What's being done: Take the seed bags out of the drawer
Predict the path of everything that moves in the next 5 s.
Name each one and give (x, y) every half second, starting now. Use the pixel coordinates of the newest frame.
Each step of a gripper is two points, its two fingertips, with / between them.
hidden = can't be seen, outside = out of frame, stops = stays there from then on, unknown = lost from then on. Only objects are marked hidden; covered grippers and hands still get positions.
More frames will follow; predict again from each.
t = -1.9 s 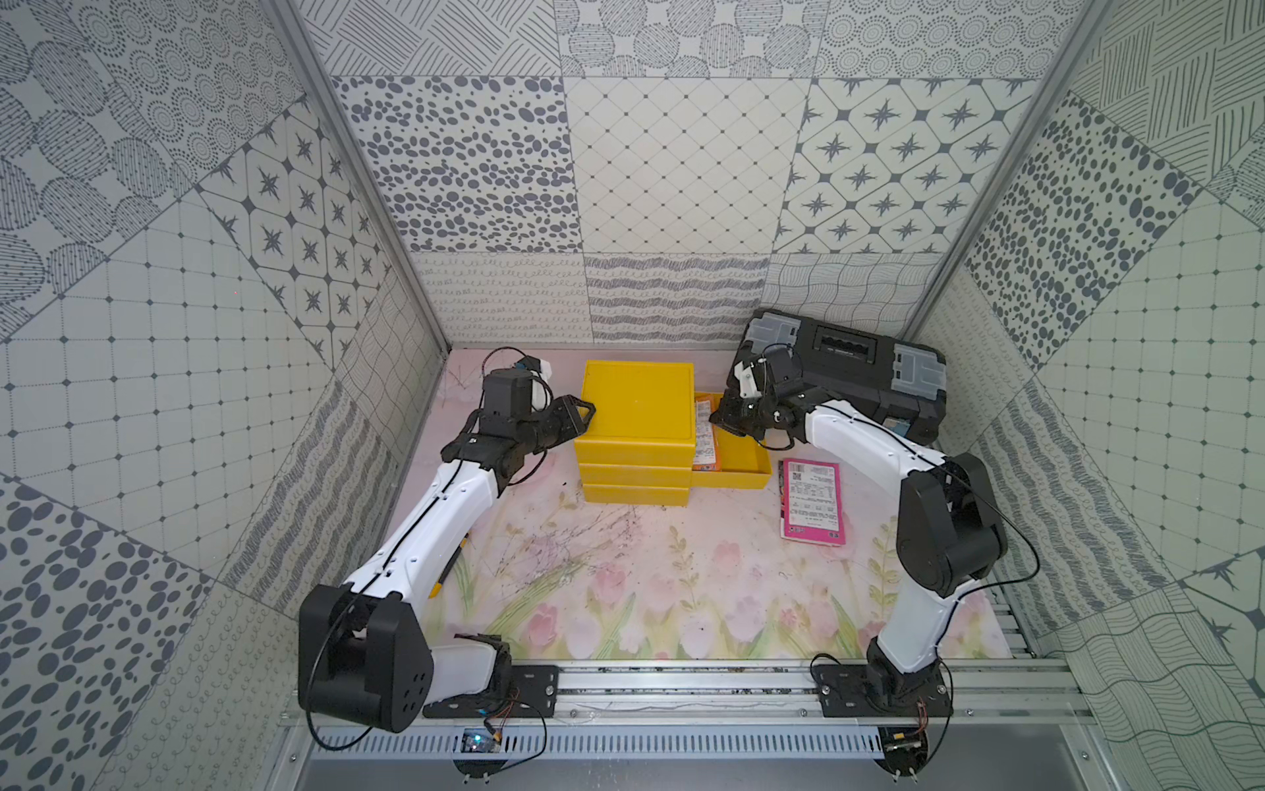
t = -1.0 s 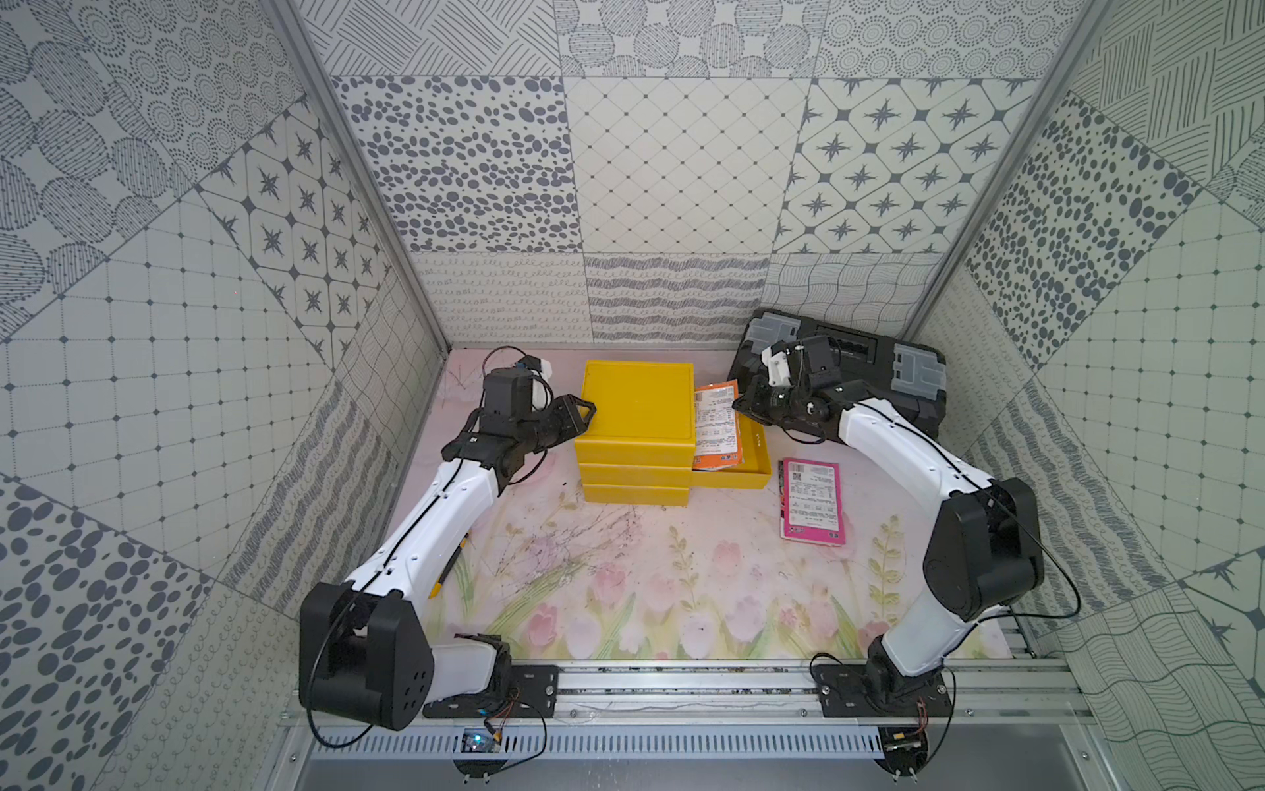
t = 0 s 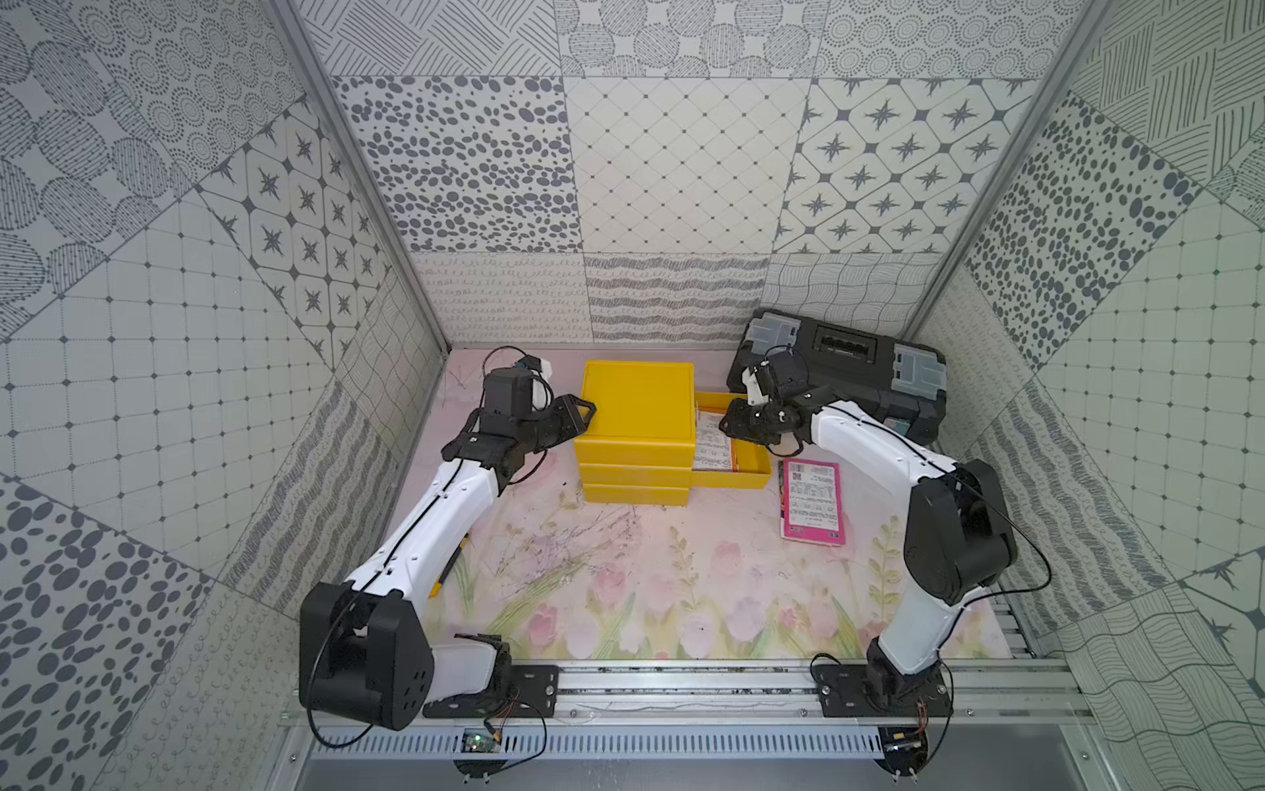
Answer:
seed bag with orange flowers: hidden hidden hidden hidden hidden hidden (754, 441) (743, 441) (736, 441) stops
robot's right gripper: (719, 426)/(735, 430) (722, 431)/(739, 433) (725, 433)/(730, 433) (726, 426)/(727, 426) (733, 406)/(734, 406) (746, 400)/(747, 400) (729, 414)/(735, 415) (724, 413)/(739, 417) (713, 432)/(729, 435) (707, 427)/(713, 429) (706, 427)/(707, 428)

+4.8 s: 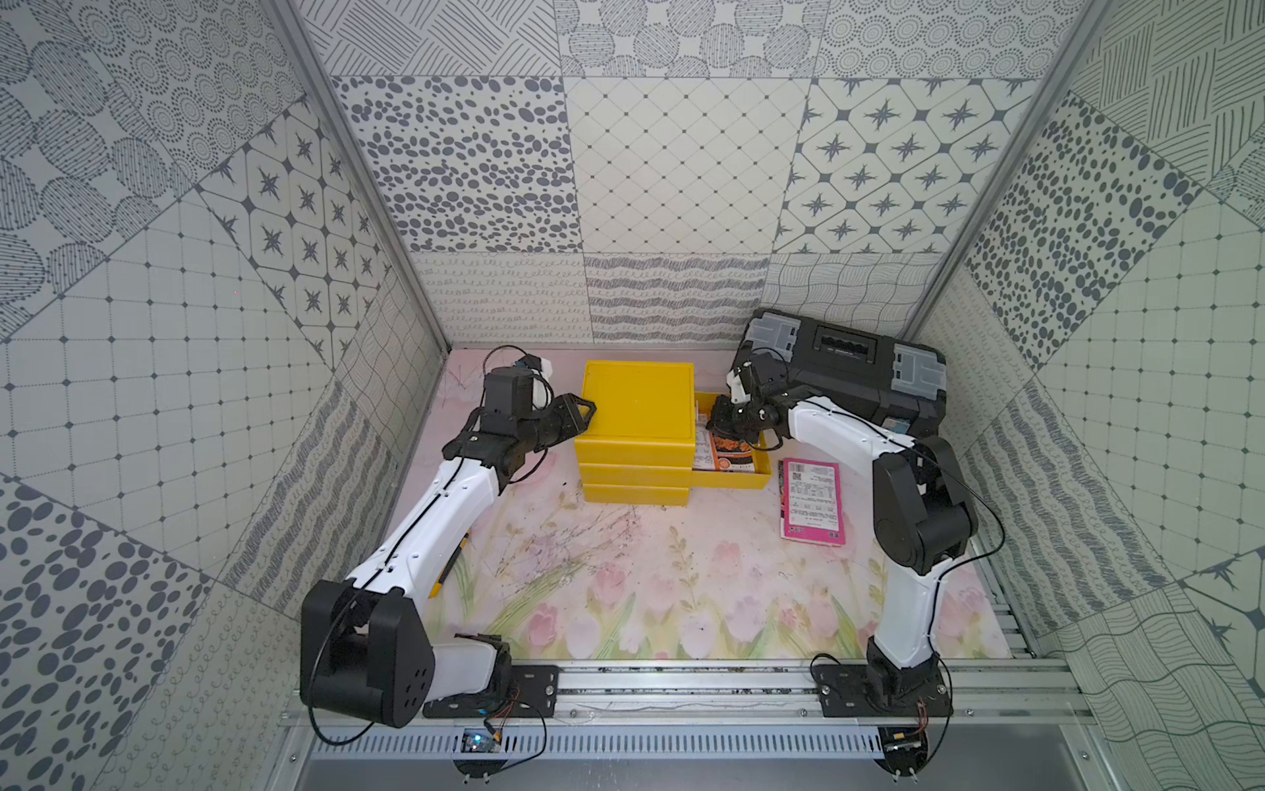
orange-edged white seed bag: (694, 439) (711, 431) (754, 424) (809, 445) (815, 480) (818, 501) stops
robot's right gripper: (706, 427)/(707, 428) (719, 416)/(719, 416) (771, 395)/(771, 395) (852, 414)/(853, 414) (840, 461)/(841, 462) (846, 468)/(856, 474) (808, 433)/(823, 438) (734, 428)/(745, 430) (714, 433)/(723, 435) (687, 429)/(696, 433) (702, 410)/(715, 416)

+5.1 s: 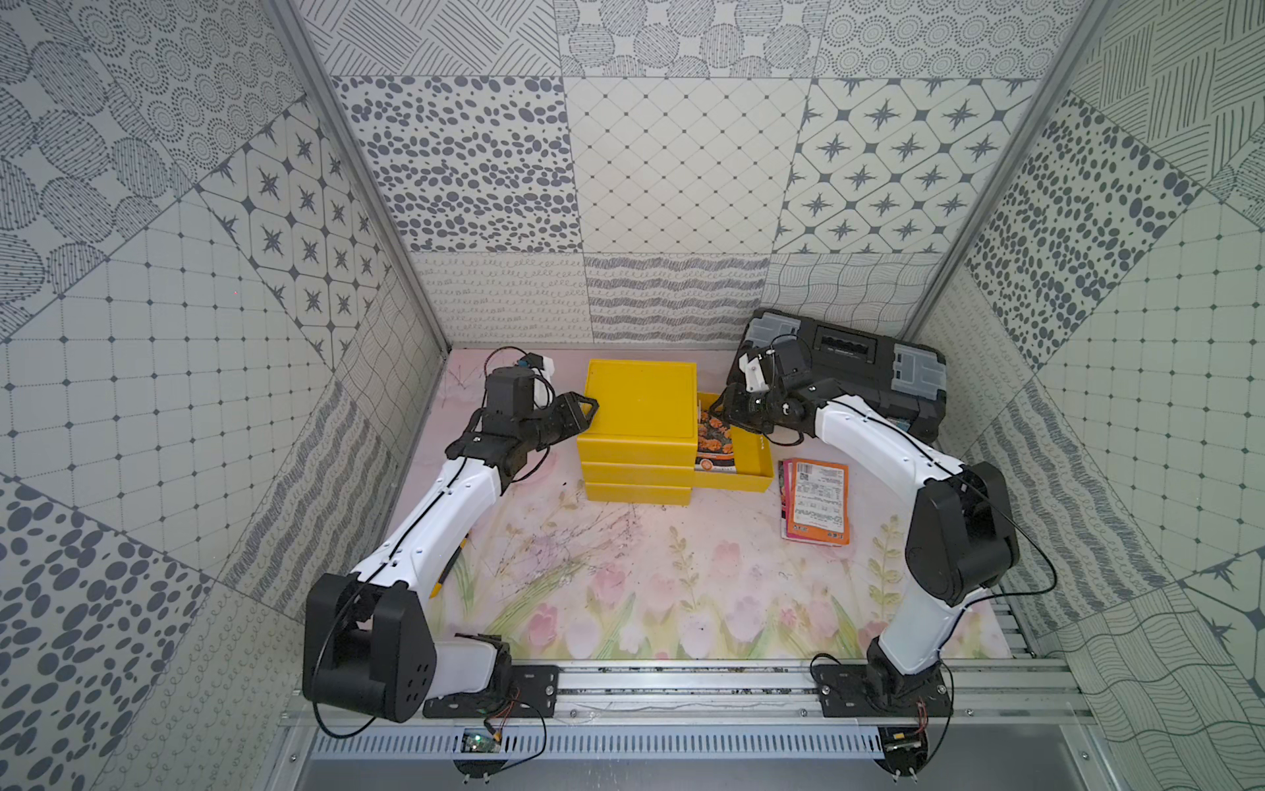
seed bag with orange flowers: (712, 437) (712, 441) (712, 441) (713, 441) (714, 441) (712, 441) (705, 439) (702, 438) (738, 421) (806, 452) (821, 488)
robot's right gripper: (709, 411)/(725, 417) (716, 431)/(735, 436) (713, 428)/(728, 433) (699, 425)/(707, 429) (713, 421)/(728, 426) (714, 438)/(733, 441) (703, 431)/(716, 434) (704, 430)/(705, 430) (741, 399)/(742, 399) (841, 431)/(842, 432) (841, 470)/(841, 471)

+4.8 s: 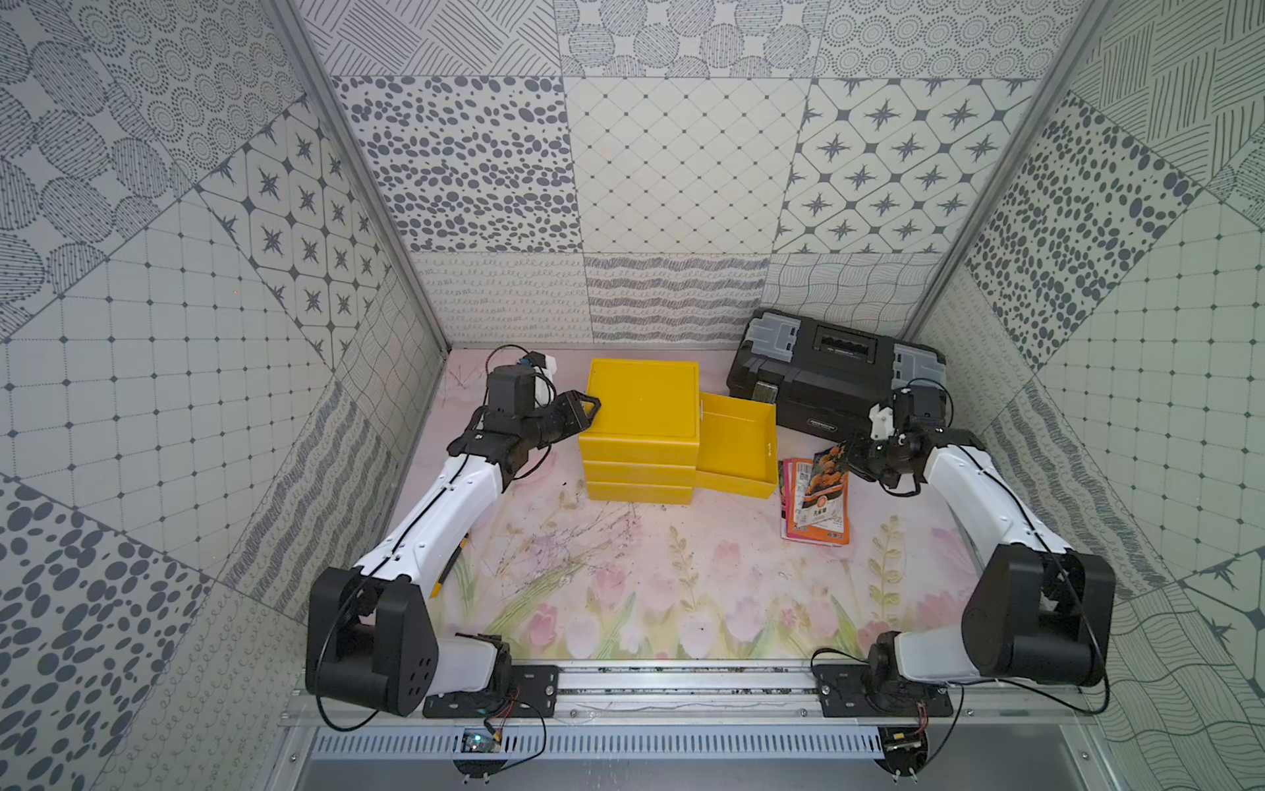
robot's left gripper: (586, 413)/(599, 407) (587, 413)/(600, 407) (586, 413)/(599, 407) (585, 413)/(599, 407) (585, 415)/(598, 409) (581, 419)/(595, 413) (564, 426)/(580, 418) stops
robot's right gripper: (841, 461)/(842, 462) (840, 475)/(851, 481) (819, 459)/(838, 468) (774, 445)/(791, 453) (741, 430)/(756, 439) (691, 431)/(704, 439) (675, 438)/(689, 445) (681, 444)/(698, 451) (689, 467)/(703, 474) (675, 466)/(688, 473) (673, 461)/(683, 465)

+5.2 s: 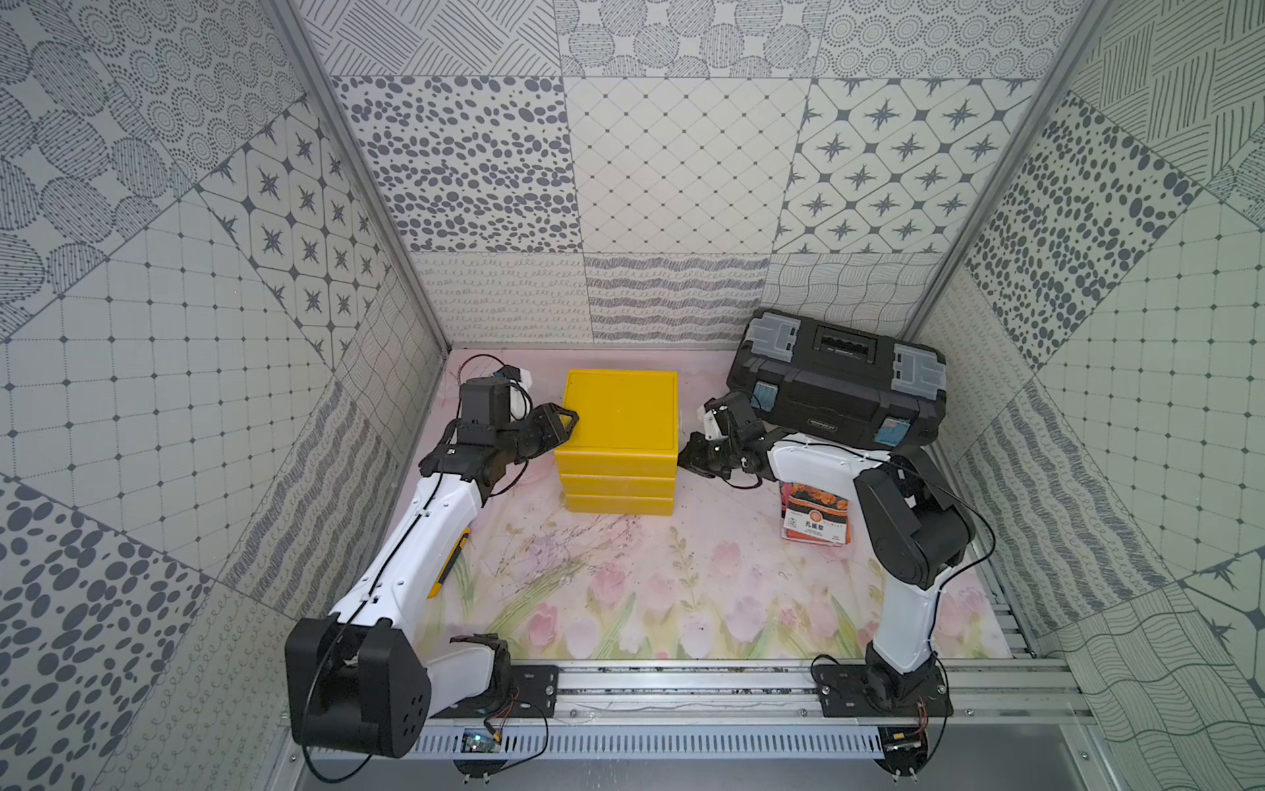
yellow drawer: hidden (658, 467) (706, 467) stops
robot's right gripper: (677, 461)/(682, 462) (699, 460)/(701, 461) (744, 461)/(745, 462) (746, 453)/(762, 458) (697, 438)/(711, 441) (686, 454)/(701, 457) (682, 456)/(698, 460) (682, 458)/(697, 461) (679, 457)/(689, 460) (679, 459)/(680, 460) (699, 447)/(700, 448)

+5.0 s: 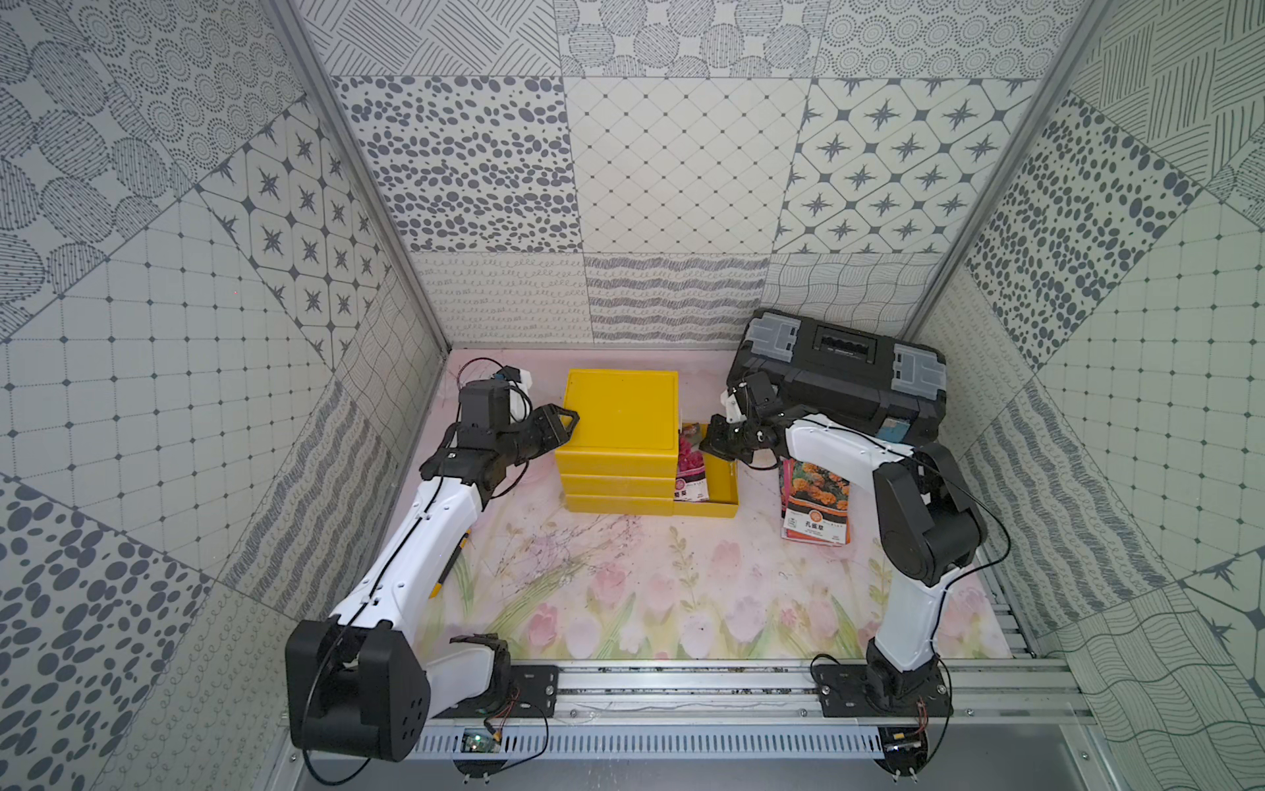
seed bag with pink flowers: (684, 463) (714, 459) (741, 463) (800, 473) (809, 487) stops
robot's right gripper: (699, 447)/(700, 448) (729, 438)/(731, 439) (768, 440)/(769, 440) (828, 453)/(828, 454) (845, 469)/(851, 474) (802, 453)/(817, 460) (710, 452)/(725, 457) (688, 464)/(703, 469) (682, 454)/(697, 460) (695, 456)/(712, 459) (699, 447)/(716, 450)

